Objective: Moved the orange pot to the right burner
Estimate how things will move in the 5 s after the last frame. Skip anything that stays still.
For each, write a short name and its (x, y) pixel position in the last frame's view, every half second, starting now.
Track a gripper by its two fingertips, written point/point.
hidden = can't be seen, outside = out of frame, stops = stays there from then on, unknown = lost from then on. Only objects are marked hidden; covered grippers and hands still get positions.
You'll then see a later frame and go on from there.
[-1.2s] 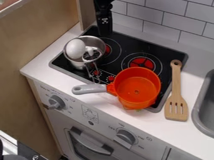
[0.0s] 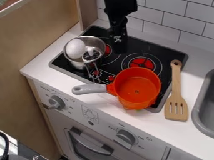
orange pot with grey handle: (132, 89) (132, 89) (132, 89) (132, 89) (132, 89) (131, 88) (128, 84) (125, 73) (124, 50) (124, 46) (128, 51)
black robot gripper: (120, 52)/(122, 39) (126, 70)/(131, 55) (128, 92)/(138, 75) (125, 108)/(135, 89) (121, 118)/(132, 98) (124, 116)/(130, 101) (124, 106)/(128, 97) (123, 89)/(125, 84) (123, 64)/(126, 59) (125, 60)/(127, 55) (129, 63)/(132, 56)

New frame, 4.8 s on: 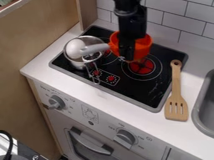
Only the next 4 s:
orange pot with grey handle: (125, 46) (131, 58) (132, 60) stops
black robot gripper: (128, 60)/(129, 55) (131, 67)/(136, 58) (128, 69)/(137, 54) (125, 66)/(134, 50) (112, 58)/(122, 45) (97, 50)/(109, 39) (82, 42)/(95, 33) (77, 40)/(89, 28) (76, 39)/(88, 27)

